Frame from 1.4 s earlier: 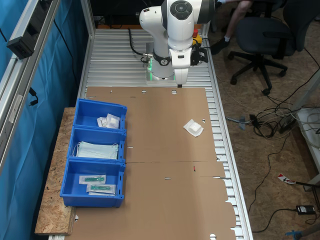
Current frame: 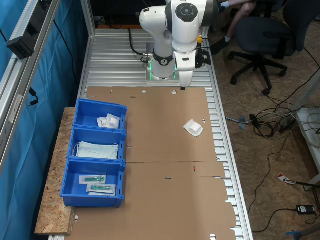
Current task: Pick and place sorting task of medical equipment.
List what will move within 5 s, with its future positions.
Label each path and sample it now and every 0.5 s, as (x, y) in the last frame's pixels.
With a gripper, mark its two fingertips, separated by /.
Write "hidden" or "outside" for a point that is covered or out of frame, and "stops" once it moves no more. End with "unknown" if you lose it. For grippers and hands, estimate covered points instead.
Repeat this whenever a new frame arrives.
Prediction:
gripper: (183, 89)/(181, 75) (187, 101)/(184, 86) (191, 115)/(187, 100) (197, 117)/(193, 102) (201, 119)/(197, 106) (201, 125)/(198, 111) (199, 129)/(197, 115) (196, 132)/(194, 119) stops

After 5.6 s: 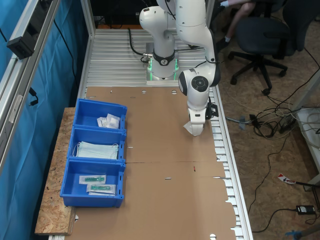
white gauze packet: (194, 128) (194, 127) (193, 127) (194, 127) (195, 126) (185, 120) (160, 110) (135, 100) (121, 94) (114, 92) (110, 93)
gripper: (194, 134)/(193, 121) (194, 134)/(193, 121) (194, 133)/(193, 121) (195, 129)/(195, 126) (198, 128)/(198, 126) (186, 122)/(187, 120) (159, 111)/(161, 109) (133, 101)/(135, 100) (118, 95)/(121, 94) (111, 92)/(113, 91) (108, 92)/(111, 91)

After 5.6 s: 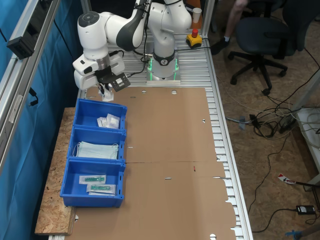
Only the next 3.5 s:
white gauze packet: (106, 94) (103, 94) (101, 93) (99, 93) (99, 93) (99, 101) (99, 111) (99, 121)
gripper: (104, 95)/(107, 94) (100, 96)/(103, 94) (97, 94)/(100, 93) (97, 94)/(100, 93) (97, 94)/(100, 93) (97, 94)/(100, 93) (90, 97)/(106, 90) (105, 99)/(120, 89)

